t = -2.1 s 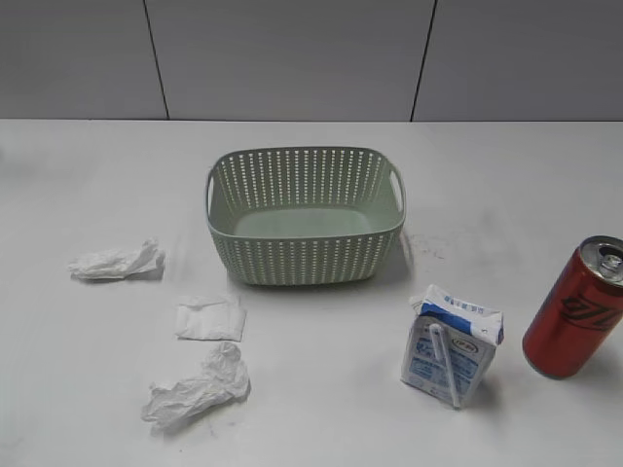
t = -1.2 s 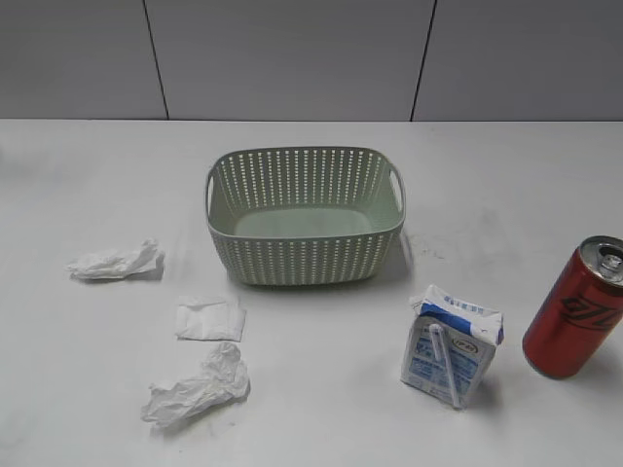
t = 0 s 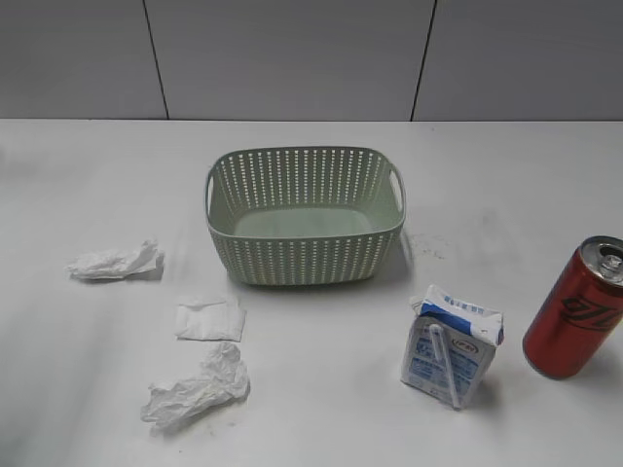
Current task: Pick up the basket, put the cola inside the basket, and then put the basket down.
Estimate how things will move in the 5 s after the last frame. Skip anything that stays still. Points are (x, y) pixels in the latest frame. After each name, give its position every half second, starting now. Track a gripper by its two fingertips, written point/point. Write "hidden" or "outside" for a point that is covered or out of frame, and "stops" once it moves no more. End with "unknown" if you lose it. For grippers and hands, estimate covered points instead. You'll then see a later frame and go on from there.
green perforated plastic basket: (306, 215) (306, 215) (306, 215) (306, 215) (307, 215) (295, 200) (270, 171) (228, 235) (229, 259) (233, 253) (234, 251)
robot's left gripper: outside (13, 45)/(75, 38) (173, 139)/(229, 138) (193, 200)/(245, 204) (208, 217)/(242, 218) (223, 218)/(223, 218) (174, 173)/(174, 173) (125, 235)/(126, 235) (131, 256)/(131, 256) (137, 250)/(137, 250) (139, 248)/(139, 248)
robot's right gripper: outside outside outside outside outside outside outside outside outside (597, 234)/outside (577, 255)/outside

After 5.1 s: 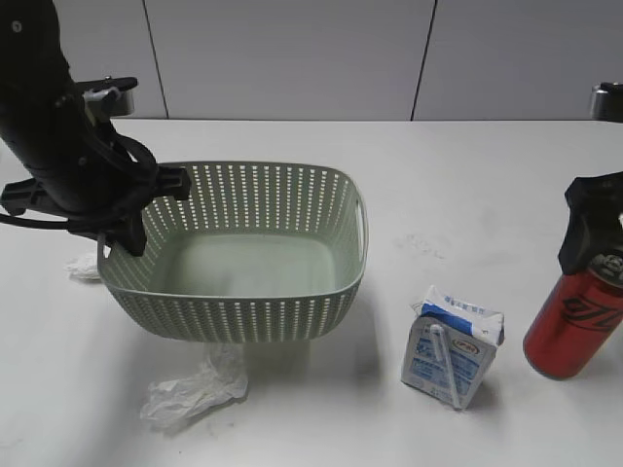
green perforated plastic basket: (235, 250) (236, 248) (240, 240) (246, 235) (245, 245) (242, 248) (251, 244) (275, 221) (305, 191) (306, 203) (306, 204)
red cola can: (578, 307) (596, 314) (578, 227) (439, 111) (262, 182) (258, 220) (267, 217) (284, 196) (307, 170) (311, 184) (318, 185)
robot's left gripper: (139, 247)/(140, 247) (139, 247)/(140, 247) (145, 239)/(146, 239) (155, 239)/(155, 239) (153, 242)/(153, 242) (151, 243)/(151, 243) (157, 245)/(157, 245) (184, 213)/(184, 213) (222, 208)/(222, 208) (217, 207)/(237, 204) (183, 164)/(245, 155)
robot's right gripper: (573, 264)/outside (580, 283)/outside (604, 178)/outside (369, 34)/(420, 21) (240, 184)/(284, 161) (222, 197)/(278, 170) (350, 54)/(407, 40) (599, 65)/outside outside outside outside

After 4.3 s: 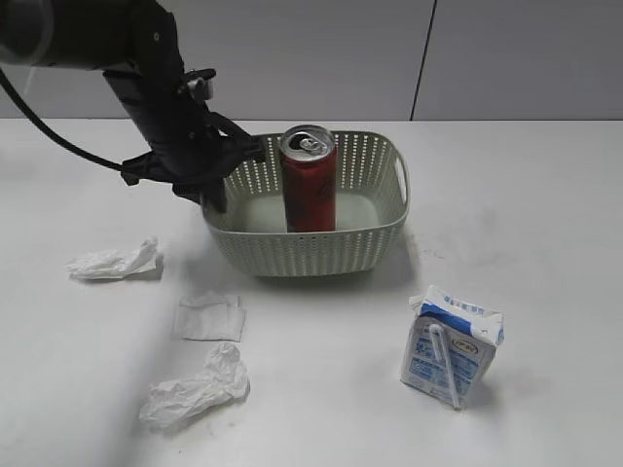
red cola can: (309, 184) (315, 185) (322, 185) (328, 186) (335, 187) (341, 187) (348, 188) (355, 189) (361, 190) (368, 190) (374, 191)
robot's left gripper: (224, 207)/(226, 207) (192, 207)/(251, 198) (87, 56)/(157, 54) outside outside stops

